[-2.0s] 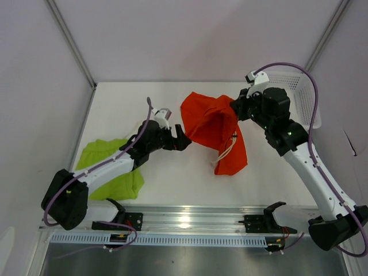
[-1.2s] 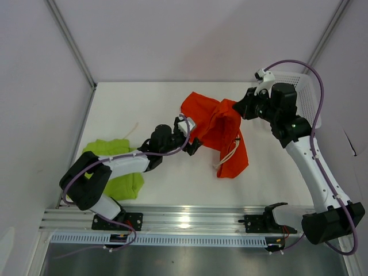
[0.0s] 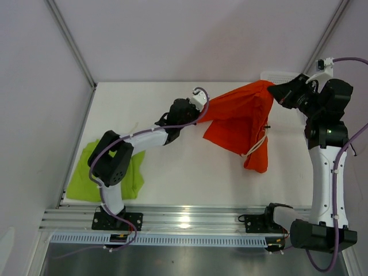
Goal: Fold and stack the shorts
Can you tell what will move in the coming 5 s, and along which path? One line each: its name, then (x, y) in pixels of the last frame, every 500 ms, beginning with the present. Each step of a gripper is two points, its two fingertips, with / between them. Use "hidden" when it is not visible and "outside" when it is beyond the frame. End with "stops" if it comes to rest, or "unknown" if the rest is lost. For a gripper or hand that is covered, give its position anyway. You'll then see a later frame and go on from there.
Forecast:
orange shorts: (243, 121) (223, 119) (210, 121) (228, 118) (237, 115) (241, 114) (239, 113) (220, 112) (203, 115) (193, 154) (196, 162)
robot's left gripper: (199, 109)/(199, 109) (170, 80)/(170, 80) (159, 96)/(159, 96) (178, 133)/(178, 133) (195, 141)/(195, 141) (197, 145)/(200, 148) (203, 149)/(203, 149) (167, 114)/(167, 114) (126, 93)/(126, 93) (77, 110)/(77, 110) (142, 94)/(142, 94)
robot's right gripper: (270, 87)/(270, 87) (273, 80)/(273, 80) (270, 84)/(270, 84) (267, 69)/(267, 69) (266, 65)/(266, 65) (267, 62)/(267, 62) (268, 61)/(268, 61) (270, 68)/(270, 68) (269, 88)/(269, 88) (280, 117)/(280, 117) (258, 105)/(258, 105)

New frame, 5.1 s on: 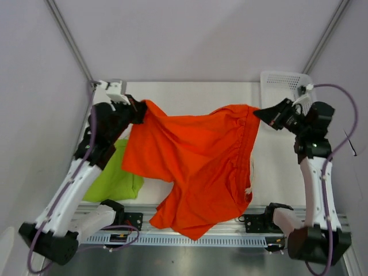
orange shorts: (197, 162) (199, 155) (205, 129) (206, 122) (206, 122) (206, 122) (206, 122) (206, 122) (206, 122) (205, 122) (201, 120)
robot's left gripper: (147, 103)/(147, 103) (153, 106)/(153, 106) (143, 84)/(158, 80) (143, 106)/(158, 100) (160, 128)/(173, 123) (179, 148)/(187, 146) (180, 155)/(188, 153) (181, 154)/(191, 151) (185, 154)/(186, 154) (176, 145)/(176, 145) (153, 129)/(153, 129)
robot's right gripper: (254, 112)/(254, 112) (240, 113)/(240, 113) (237, 69)/(246, 77) (243, 97)/(254, 106) (233, 119)/(246, 128) (241, 127)/(251, 135) (240, 132)/(247, 138) (235, 138)/(241, 143) stops

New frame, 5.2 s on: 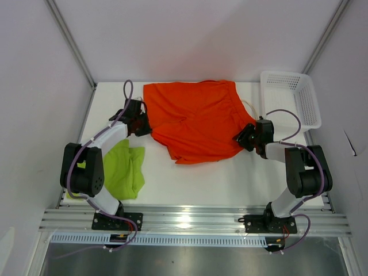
orange shorts: (199, 120) (199, 120) (199, 120) (199, 120) (199, 120) (199, 120) (199, 120) (198, 122) (196, 126) (194, 130) (194, 130)
robot's left gripper: (151, 132)/(151, 132) (153, 133)/(153, 133) (155, 132)/(155, 132) (154, 132)/(154, 132) (156, 131)/(156, 131) (157, 131)/(157, 131) (157, 131)/(157, 131) (156, 131)/(156, 131) (152, 137)/(152, 137) (133, 135)/(141, 134) (151, 139)/(170, 140)
robot's right gripper: (233, 138)/(239, 142) (203, 136)/(213, 138) (179, 160)/(190, 159) (174, 158)/(186, 152) (177, 156)/(185, 144) (174, 161)/(179, 150) (177, 156)/(177, 156) (181, 158)/(181, 158) (181, 187)/(181, 187) (189, 163)/(194, 158) (236, 130)/(248, 135)

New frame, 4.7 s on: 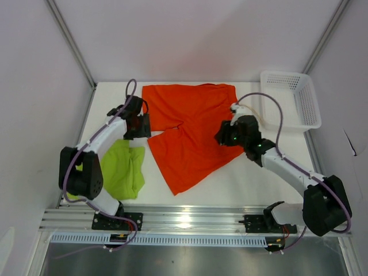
orange shorts: (194, 130) (194, 130) (194, 130) (193, 130) (194, 130) (195, 130) (197, 130) (198, 130) (200, 130) (203, 138) (206, 140)
robot's left gripper: (135, 139)/(148, 137) (149, 146)/(167, 144) (148, 139)/(166, 137) (162, 149)/(179, 153) (174, 170)/(190, 180) (176, 182)/(187, 194) (182, 185)/(188, 191) (182, 185)/(188, 192) (189, 187)/(189, 187) (193, 208)/(193, 208) (195, 206)/(195, 206)
robot's right gripper: (215, 137)/(223, 136) (241, 127)/(255, 135) (247, 128)/(260, 137) (247, 129)/(254, 135) (251, 133)/(251, 133) (255, 136)/(255, 136) (255, 136)/(255, 136) (258, 135)/(258, 135) (259, 135)/(259, 135) (259, 139)/(259, 139) (267, 141)/(267, 141)

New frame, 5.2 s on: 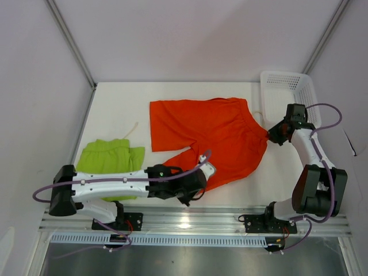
orange shorts: (206, 140) (204, 126) (208, 123) (207, 122) (207, 121) (207, 121) (207, 121) (205, 119) (201, 127) (207, 139) (207, 134)
robot's left gripper: (191, 196)/(191, 196) (172, 148)/(172, 148) (161, 112)/(161, 112) (175, 147)/(187, 153) (183, 148)/(195, 153) (181, 147)/(192, 151) (187, 152)/(187, 152) (183, 143)/(183, 143) (187, 167)/(187, 167) (177, 168)/(177, 168) (166, 128)/(166, 128)
robot's right gripper: (268, 137)/(268, 137) (264, 112)/(264, 112) (258, 90)/(258, 90) (255, 88)/(255, 88) (253, 91)/(253, 91) (252, 90)/(252, 90) (253, 90)/(253, 90) (253, 94)/(253, 94) (258, 112)/(258, 112) (268, 119)/(268, 119) (269, 113)/(269, 113)

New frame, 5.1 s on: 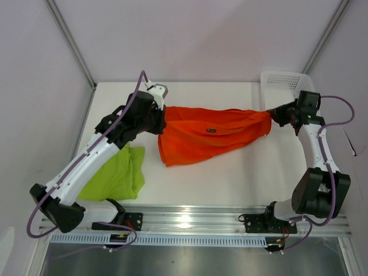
orange shorts: (207, 133) (208, 128) (210, 126) (210, 125) (209, 123) (209, 123) (209, 123) (206, 124) (193, 131) stops
robot's left gripper: (165, 124)/(165, 124) (161, 110)/(161, 110) (165, 111)/(165, 111) (166, 110)/(166, 110) (159, 110)/(167, 109) (155, 109)/(166, 109) (183, 133)/(193, 134) (174, 133)/(183, 133) (163, 116)/(173, 116) (189, 126)/(199, 129) (221, 127)/(237, 135)
robot's right gripper: (269, 112)/(269, 112) (268, 97)/(268, 97) (265, 93)/(265, 93) (258, 91)/(258, 91) (254, 72)/(259, 87) (250, 92)/(251, 93) (247, 112)/(247, 112) (248, 128)/(248, 128) (208, 149)/(209, 149) (245, 134)/(251, 138) (250, 143)/(256, 151)

